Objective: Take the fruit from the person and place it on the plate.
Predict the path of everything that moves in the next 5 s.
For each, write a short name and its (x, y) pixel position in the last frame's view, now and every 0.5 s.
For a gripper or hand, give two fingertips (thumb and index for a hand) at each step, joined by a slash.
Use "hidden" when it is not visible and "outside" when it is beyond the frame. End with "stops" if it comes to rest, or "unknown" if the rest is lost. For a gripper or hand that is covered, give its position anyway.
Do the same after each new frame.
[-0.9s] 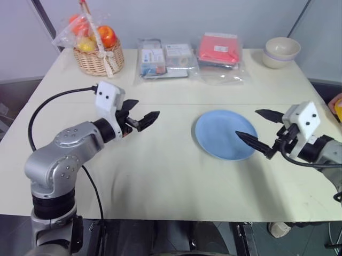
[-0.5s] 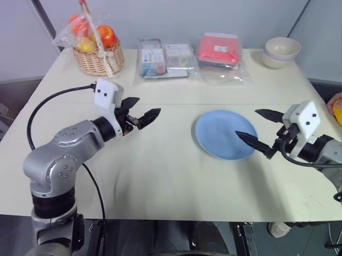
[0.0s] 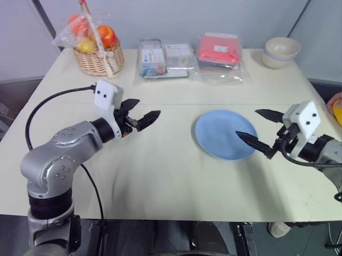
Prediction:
yellow papaya: (340, 111) (288, 70) (236, 30) (187, 26) (150, 31) (147, 31) (150, 34) (186, 67) (222, 101) (223, 124) (229, 131)
left gripper: (140, 100)/(161, 110) (140, 101)/(160, 112) (140, 102)/(160, 113) (138, 81)/(160, 88) (135, 58)/(159, 59) (139, 46)/(166, 49) (141, 39)/(168, 40) (181, 70)/(198, 78) (222, 100)/(229, 115) (220, 123)/(225, 137) (221, 117)/(232, 135)
right gripper: (235, 131)/(255, 111) (235, 132)/(255, 112) (235, 132)/(254, 112) (234, 131)/(254, 111) (235, 129)/(254, 109) (235, 129)/(255, 109) (235, 130)/(255, 110) (234, 128)/(256, 109) (234, 126)/(257, 107) (245, 122)/(277, 103) (243, 132)/(274, 115)
person's hand: (333, 114)/(340, 101) (281, 66)/(282, 61) (229, 19)/(224, 21) (176, 15)/(172, 18) (136, 22)/(133, 23) (133, 21)/(130, 22) (136, 24)/(133, 26) (230, 61)/(226, 60) (324, 98)/(320, 94) outside outside

